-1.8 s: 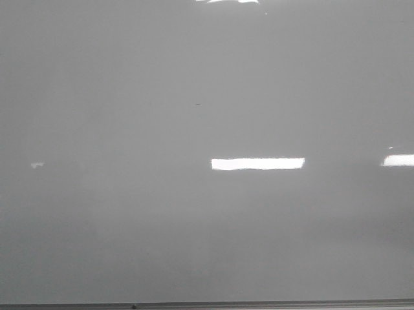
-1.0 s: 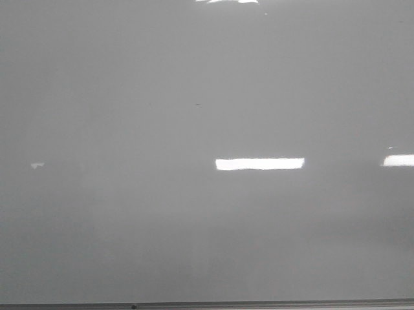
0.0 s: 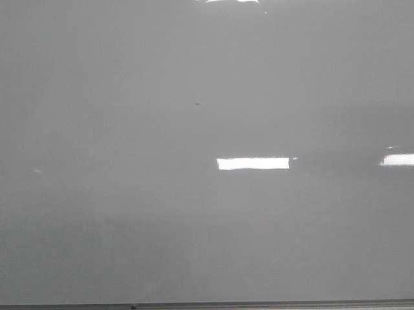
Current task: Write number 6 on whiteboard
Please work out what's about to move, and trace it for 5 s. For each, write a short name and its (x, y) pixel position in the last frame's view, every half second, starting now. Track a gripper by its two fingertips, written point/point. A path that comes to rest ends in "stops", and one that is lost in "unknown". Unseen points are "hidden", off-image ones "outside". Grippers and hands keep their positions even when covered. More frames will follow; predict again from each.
black-tipped whiteboard marker with tape: hidden hidden hidden hidden hidden hidden (8, 89) (96, 115) (165, 115) (179, 106) (223, 85)
left gripper: outside outside outside outside outside outside (3, 114)/(3, 100) (76, 145)/(77, 122) (146, 148)/(147, 120) (161, 139)/(162, 110) (122, 124)/(129, 94)
right gripper: outside outside outside outside outside outside outside (375, 100)/(389, 46) (214, 106)/(212, 76) (218, 105)/(212, 75) (262, 88)/(258, 58)

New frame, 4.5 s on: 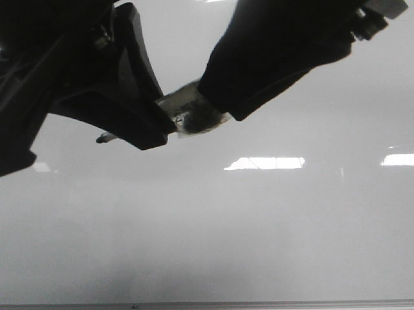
black-tipped whiteboard marker with tape: (180, 105) (226, 84) (272, 62) (288, 50) (225, 25) (176, 87) (176, 100) (196, 102) (237, 91) (188, 95) (161, 97)
left gripper: (162, 139)/(163, 110) (120, 123)/(127, 93) (78, 106)/(91, 77) (16, 75)/(25, 47) outside outside outside outside outside (83, 102)/(93, 52) (129, 123)/(139, 85)
right gripper: (219, 105)/(212, 75) (265, 87)/(260, 57) (311, 70)/(309, 39) (319, 58)/(318, 34) (241, 33)/(239, 16) (192, 103)/(174, 71) (193, 116)/(173, 84) (220, 119)/(203, 87) (279, 110)/(274, 76) (238, 116)/(230, 75) (214, 118)/(205, 75)

